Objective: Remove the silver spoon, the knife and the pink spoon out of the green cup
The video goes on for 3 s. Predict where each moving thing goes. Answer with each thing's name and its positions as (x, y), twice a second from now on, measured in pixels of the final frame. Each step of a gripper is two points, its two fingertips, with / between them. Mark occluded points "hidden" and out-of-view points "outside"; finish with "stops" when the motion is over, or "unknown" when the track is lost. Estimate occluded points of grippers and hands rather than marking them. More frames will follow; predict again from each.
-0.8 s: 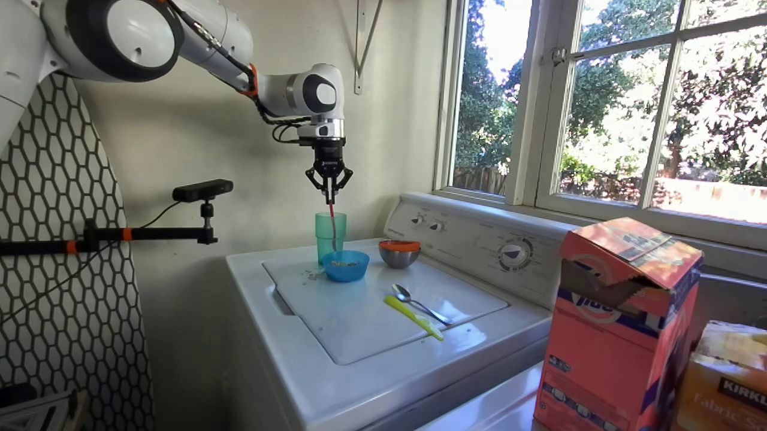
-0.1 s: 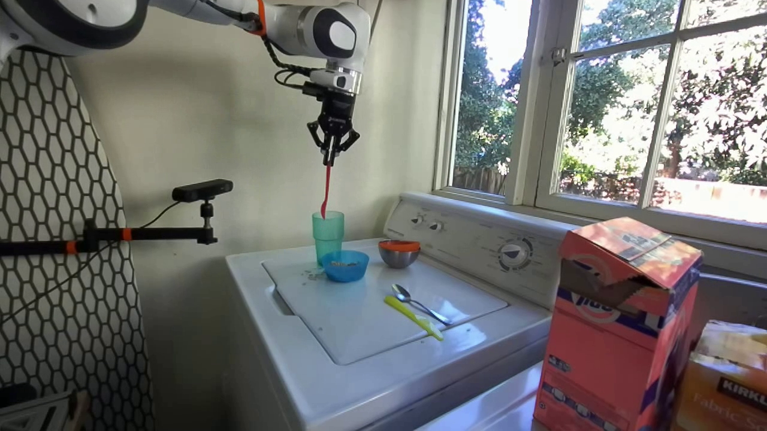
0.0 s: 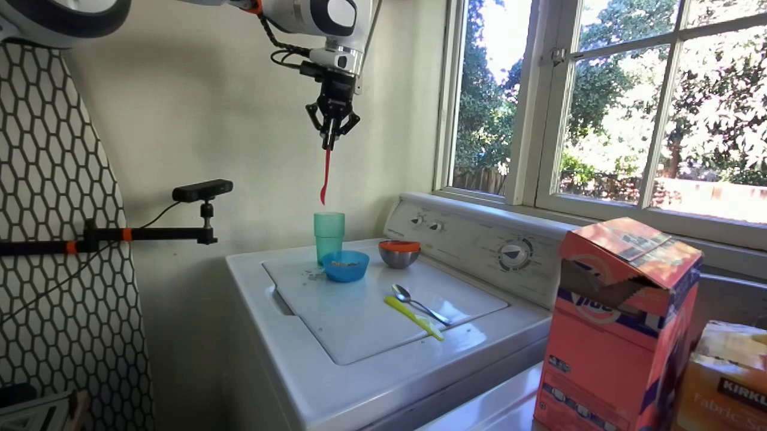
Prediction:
pink plastic spoon: (326, 176) (359, 171) (398, 211) (439, 255) (412, 280) (375, 297) (372, 304)
silver spoon: (417, 304) (417, 304) (417, 304) (417, 304) (404, 303) (390, 302) (389, 302)
yellow-green plastic knife: (411, 316) (411, 316) (411, 316) (411, 316) (382, 315) (353, 313) (351, 311)
gripper: (326, 151)/(330, 151) (352, 140)/(357, 140) (371, 212)/(375, 212) (427, 232)/(431, 230) (401, 257)/(406, 256) (373, 270)/(380, 269) (358, 260)/(385, 260)

